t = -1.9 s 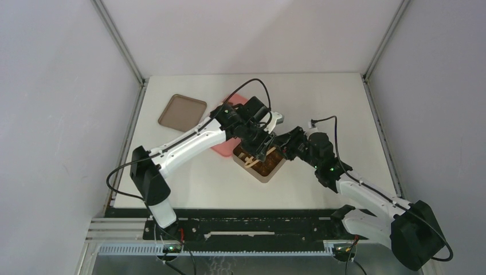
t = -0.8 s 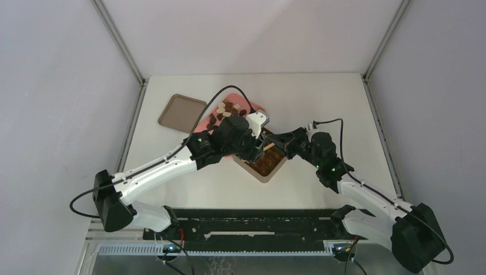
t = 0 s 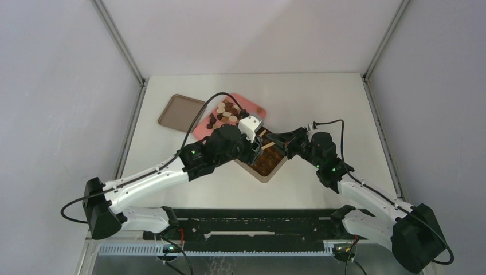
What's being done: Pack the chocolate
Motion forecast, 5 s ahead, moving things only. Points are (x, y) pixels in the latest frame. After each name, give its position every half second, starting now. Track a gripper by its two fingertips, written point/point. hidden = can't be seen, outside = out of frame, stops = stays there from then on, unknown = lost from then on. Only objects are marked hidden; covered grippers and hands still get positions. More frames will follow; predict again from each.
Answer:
tongs with wooden tabs: (258, 150) (257, 148) (241, 136) (221, 129) (211, 125) (211, 123) (212, 120) (212, 121) (216, 122) (237, 126) (261, 132)
small brown chocolate: (215, 128) (215, 128) hidden hidden hidden hidden (215, 128) (215, 129) (219, 131) (239, 136) (262, 142)
robot's left gripper: (252, 142)/(262, 149) (255, 144)/(261, 149) (238, 142)/(244, 145) (215, 135)/(221, 137) (207, 137)/(212, 138) (208, 132)/(215, 133) (207, 129)/(214, 130) (209, 130)/(214, 131) (210, 131)/(215, 132) (234, 139)/(239, 141) (260, 138)/(265, 141)
robot's right gripper: (268, 136)/(268, 138) (269, 135)/(270, 139) (293, 130)/(297, 141) (328, 130)/(342, 141) (354, 141)/(376, 153) (358, 145)/(380, 159) stops

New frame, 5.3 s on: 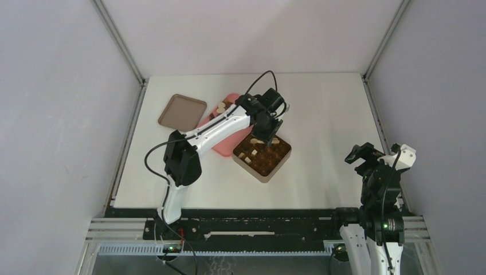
tongs with wooden tabs: (267, 134) (270, 137) (268, 136) (234, 117) (209, 115) (206, 119) (206, 119) (205, 119) (212, 124) (234, 131) (252, 137)
dark round chocolate: hidden hidden hidden (210, 126) (210, 126) (210, 126) (209, 126) (208, 128) (214, 132) (235, 140) (252, 147)
robot's left gripper: (264, 142)/(269, 145) (265, 145)/(271, 148) (262, 143)/(268, 146) (229, 121)/(236, 123) (202, 123)/(209, 123) (201, 130)/(207, 130) (202, 128)/(208, 129) (202, 129)/(207, 130) (205, 133)/(211, 134) (231, 139)/(236, 141) (254, 143)/(259, 145)

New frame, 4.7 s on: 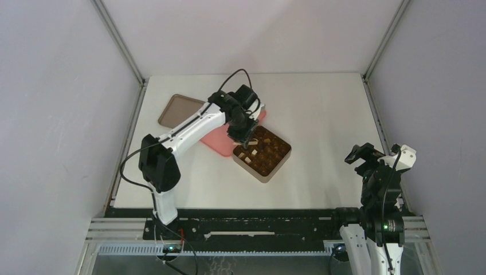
tongs with wooden tabs: (246, 135) (256, 139) (263, 142) (265, 141) (245, 126) (218, 113) (209, 114) (210, 113) (210, 114) (209, 120) (221, 130)
dark round chocolate: (246, 145) (256, 149) (264, 152) (267, 153) stops
dark oval chocolate: hidden hidden (213, 121) hidden (213, 121) (213, 121) (213, 121) (213, 121) (212, 122) (212, 128) (223, 139)
robot's left gripper: (241, 144)/(246, 146) (256, 146)/(261, 149) (258, 151)/(263, 154) (257, 150)/(263, 154) (241, 133)/(248, 136) (211, 120)/(219, 122) (203, 125)/(210, 125) (207, 122)/(213, 123) (207, 123)/(213, 124) (203, 131)/(209, 132) (217, 137)/(223, 138)

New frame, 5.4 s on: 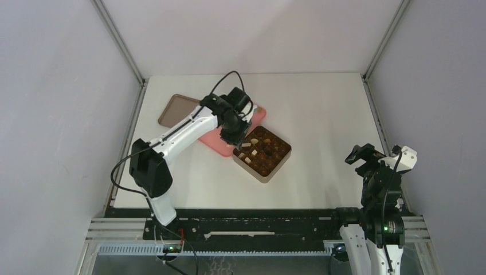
tongs with wooden tabs: (238, 137) (252, 147) (256, 150) (253, 146) (231, 126) (218, 114) (218, 112) (218, 113) (226, 124) (238, 138) (249, 150)
dark oval chocolate: (238, 147) (252, 157) (255, 160) (257, 161) (257, 161) (257, 161) (257, 161) (257, 161) (257, 161) (257, 161) hidden
caramel-coloured chocolate: hidden hidden hidden hidden hidden hidden (225, 119) (224, 120) (230, 132) (239, 148) (248, 159)
robot's left gripper: (234, 145)/(239, 148) (248, 156)/(252, 159) (249, 158)/(255, 163) (248, 155)/(254, 159) (223, 134)/(230, 136) (213, 122)/(221, 123) (216, 123)/(223, 123) (217, 123)/(223, 124) (213, 130)/(219, 130) (232, 146)/(237, 149) (246, 159)/(251, 163)

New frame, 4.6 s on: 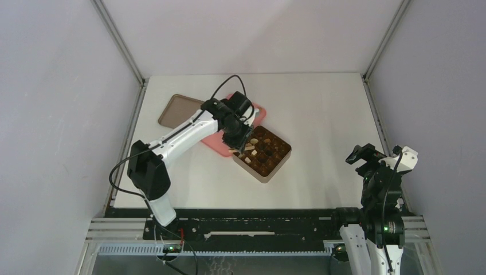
tongs with wooden tabs: (241, 142) (252, 153) (251, 156) (251, 156) (228, 136) (213, 119) (209, 111) (209, 110) (205, 113) (204, 116) (207, 110)
caramel-coloured chocolate: (241, 152) (251, 162) stops
robot's left gripper: (237, 150)/(243, 152) (246, 162)/(251, 165) (244, 164)/(250, 168) (243, 163)/(249, 168) (226, 146)/(233, 149) (209, 128)/(216, 129) (205, 120)/(212, 119) (207, 120)/(213, 119) (205, 122)/(210, 122) (203, 126)/(208, 126) (207, 118)/(213, 118)

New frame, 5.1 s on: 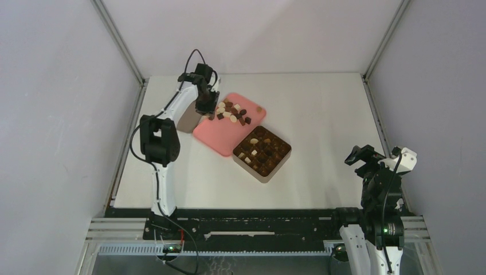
tongs with wooden tabs: (209, 107) (214, 109) (215, 109) (215, 113) (225, 117) (250, 127) (268, 138) (275, 142) (273, 141) (263, 132) (245, 120)
dark square chocolate: (220, 116) (220, 116) (218, 118) (217, 122) (226, 126) (250, 137) (268, 148) (273, 153) stops
robot's left gripper: (208, 116)/(214, 117) (210, 118)/(216, 120) (211, 118)/(216, 120) (212, 121)/(217, 123) (217, 126)/(222, 128) (247, 134)/(252, 137) (266, 147)/(271, 150) (271, 152)/(276, 156) (270, 149)/(276, 154) (252, 131)/(258, 134) (232, 118)/(239, 120)

